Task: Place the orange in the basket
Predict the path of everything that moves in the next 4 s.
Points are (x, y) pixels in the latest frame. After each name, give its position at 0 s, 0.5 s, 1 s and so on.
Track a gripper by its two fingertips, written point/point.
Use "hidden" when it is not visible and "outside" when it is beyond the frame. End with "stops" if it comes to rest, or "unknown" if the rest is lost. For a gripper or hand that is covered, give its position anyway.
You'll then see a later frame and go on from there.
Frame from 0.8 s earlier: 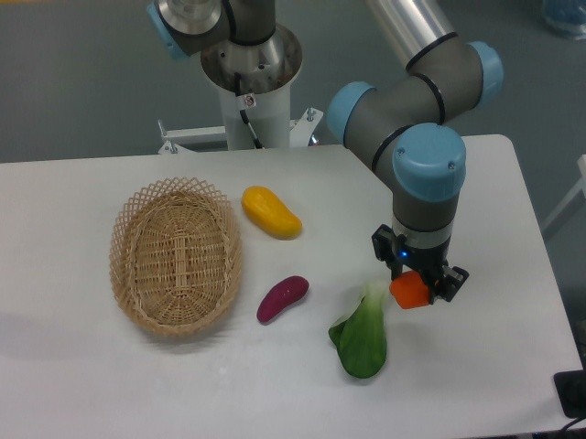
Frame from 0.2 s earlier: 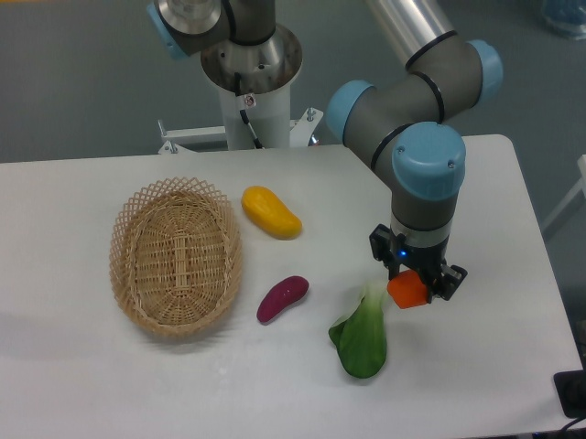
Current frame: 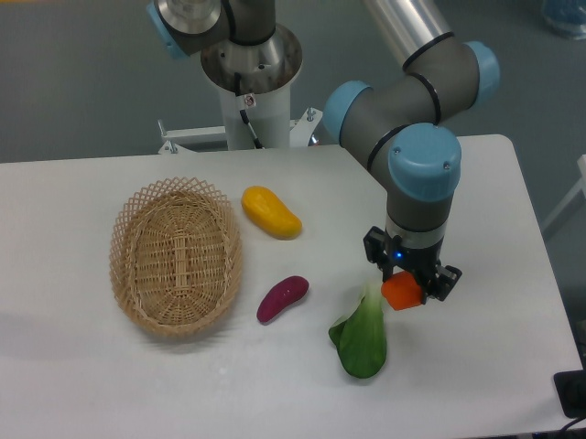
orange fruit: (403, 290) (364, 294) (293, 280) (224, 272) (187, 266) (192, 258) (201, 251) stops
gripper: (413, 293)/(398, 284) (377, 297)/(364, 291) (311, 281)/(299, 274) (229, 276)/(215, 265) (194, 272)/(178, 257) (194, 275)/(168, 250) (222, 277)/(184, 246) (308, 274)/(265, 247) (387, 267)/(339, 243)

